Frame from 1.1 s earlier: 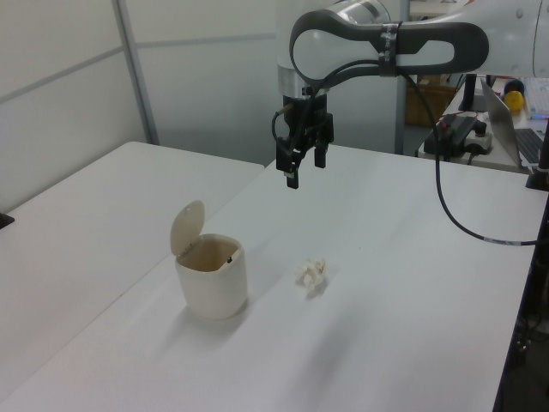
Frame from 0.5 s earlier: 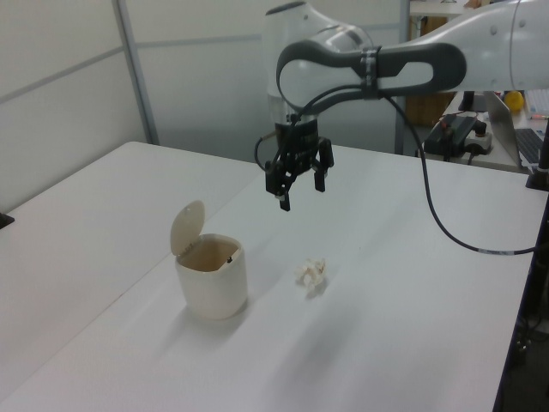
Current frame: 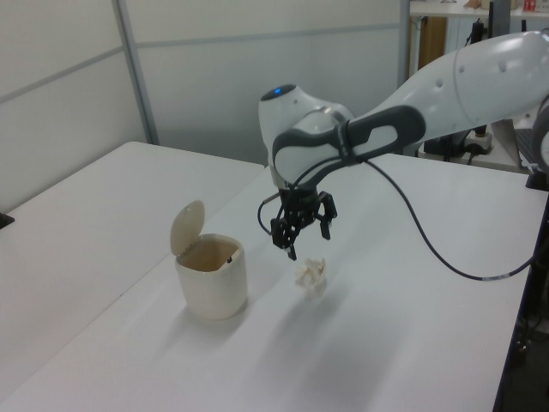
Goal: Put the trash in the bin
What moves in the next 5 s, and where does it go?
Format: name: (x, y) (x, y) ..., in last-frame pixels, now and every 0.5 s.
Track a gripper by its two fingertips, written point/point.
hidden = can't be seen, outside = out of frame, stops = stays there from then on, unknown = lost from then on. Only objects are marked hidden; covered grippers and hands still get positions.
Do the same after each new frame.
crumpled white paper: (311, 275) (311, 275) (310, 273) (302, 250) (282, 216) (246, 214) (214, 227) hidden hidden hidden hidden
gripper: (326, 237)/(295, 255) (329, 254)/(299, 272) (326, 264)/(302, 279) (312, 247)/(303, 252) (294, 216)/(286, 221) (251, 213)/(244, 216) (221, 225)/(211, 233) (232, 225)/(210, 238) (277, 223)/(256, 239) (319, 174)/(297, 197) (334, 150)/(311, 173)

